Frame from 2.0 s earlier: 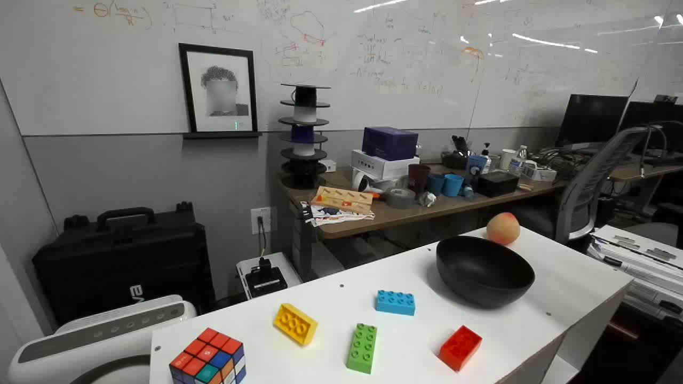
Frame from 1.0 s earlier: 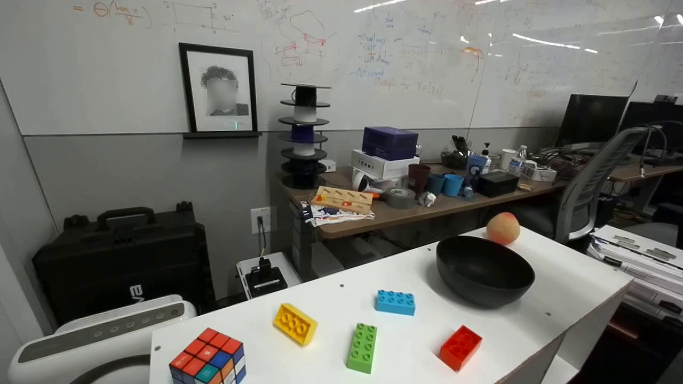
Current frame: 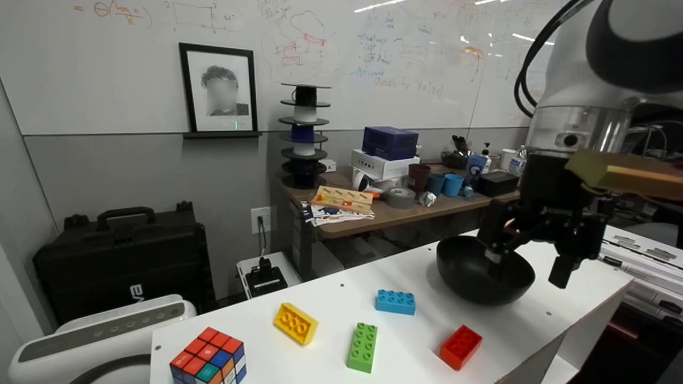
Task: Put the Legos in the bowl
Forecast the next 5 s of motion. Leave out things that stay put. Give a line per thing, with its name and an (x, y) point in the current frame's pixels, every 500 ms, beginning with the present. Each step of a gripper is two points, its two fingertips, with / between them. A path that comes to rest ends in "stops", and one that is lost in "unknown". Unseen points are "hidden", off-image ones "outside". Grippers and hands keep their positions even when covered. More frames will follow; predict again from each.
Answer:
red Lego brick: (460, 348) (460, 348) (459, 348) (456, 347) (454, 343) (456, 315) (473, 261) (491, 241) (487, 265) (485, 278) (485, 278)
gripper: (555, 286)/(497, 281) (510, 317)/(454, 305) (478, 338)/(423, 324) (483, 364)/(424, 350) (476, 358)/(431, 346) (475, 340)/(431, 328) (490, 262)/(448, 246) (512, 254)/(471, 241) (507, 258)/(458, 249) (512, 242)/(467, 249) (487, 263)/(456, 292)

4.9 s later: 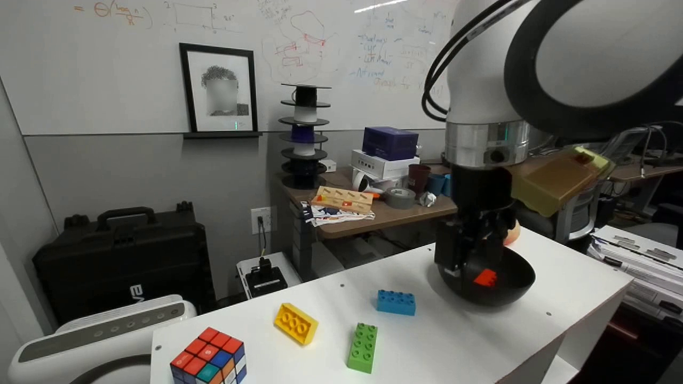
blue Lego brick: (395, 303) (395, 303) (395, 303) (395, 303) (395, 303) (395, 300) (395, 283) (395, 266) (410, 261) (439, 267) (467, 273)
gripper: (492, 259)/(458, 286) (453, 263)/(440, 302) (411, 251)/(414, 288) (396, 265)/(412, 298) (409, 282)/(429, 312) (406, 300)/(424, 329) (406, 304)/(415, 318) (402, 292)/(409, 306) (438, 229)/(440, 242) (499, 232)/(500, 243) (513, 238)/(512, 262)

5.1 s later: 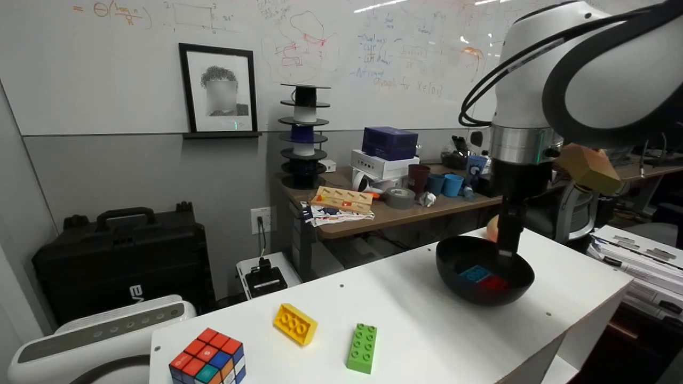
gripper: (509, 236)/(505, 264) (473, 261)/(452, 298) (460, 308)/(412, 339) (440, 332)/(381, 340) (436, 346)/(376, 348) (394, 325)/(335, 329) (391, 324)/(333, 328) (391, 324)/(333, 329) (396, 345)/(337, 352) (378, 356)/(348, 359) (368, 352)/(345, 353)

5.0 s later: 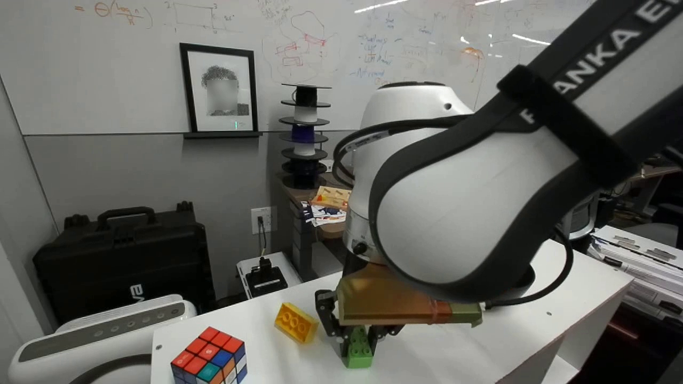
green Lego brick: (359, 346) (402, 312) (424, 266) (453, 250) (475, 248) (495, 250) (498, 248) (474, 242) (464, 271) stops
gripper: (368, 352)/(345, 353) (412, 320)/(391, 314) (429, 276)/(409, 264) (451, 253)/(431, 240) (504, 264)/(483, 252) (523, 263)/(501, 252) (520, 264)/(484, 246) (516, 259)/(463, 234) (517, 265)/(464, 239) (494, 263)/(440, 239) (411, 284)/(339, 272)

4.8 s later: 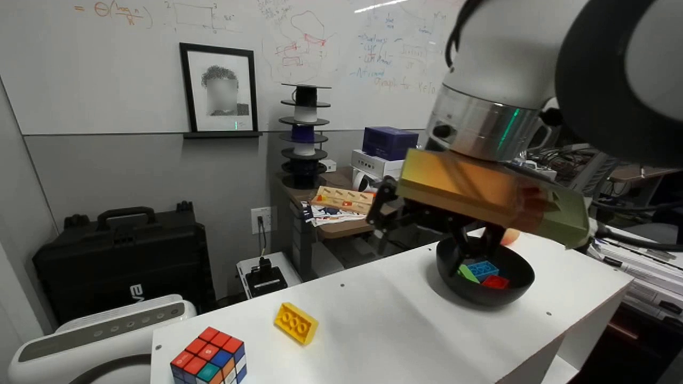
yellow Lego brick: (296, 324) (296, 324) (296, 324) (296, 326) (297, 310) hidden (296, 314) (293, 314) (323, 297) (361, 276) (407, 250)
gripper: (446, 272)/(382, 252) (379, 310)/(308, 314) (367, 311)/(315, 339) (343, 283)/(308, 322) (318, 278)/(298, 323) (301, 289)/(285, 336) (292, 303)/(284, 331) (285, 310)/(280, 324) (307, 307)/(298, 318) (353, 278)/(342, 283) (402, 253)/(390, 252)

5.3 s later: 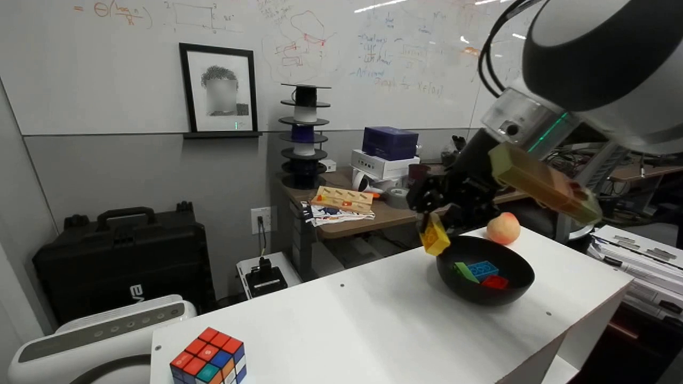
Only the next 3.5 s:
yellow Lego brick: (433, 235) (494, 219) (554, 203) (517, 231) (497, 274) (499, 276) stops
gripper: (430, 240)/(417, 234) (536, 240)/(521, 229) (567, 212)/(553, 201) (516, 241)/(503, 232) (516, 264)/(493, 250) (499, 257)/(449, 237) (495, 319)/(431, 328) (500, 336)/(434, 360)

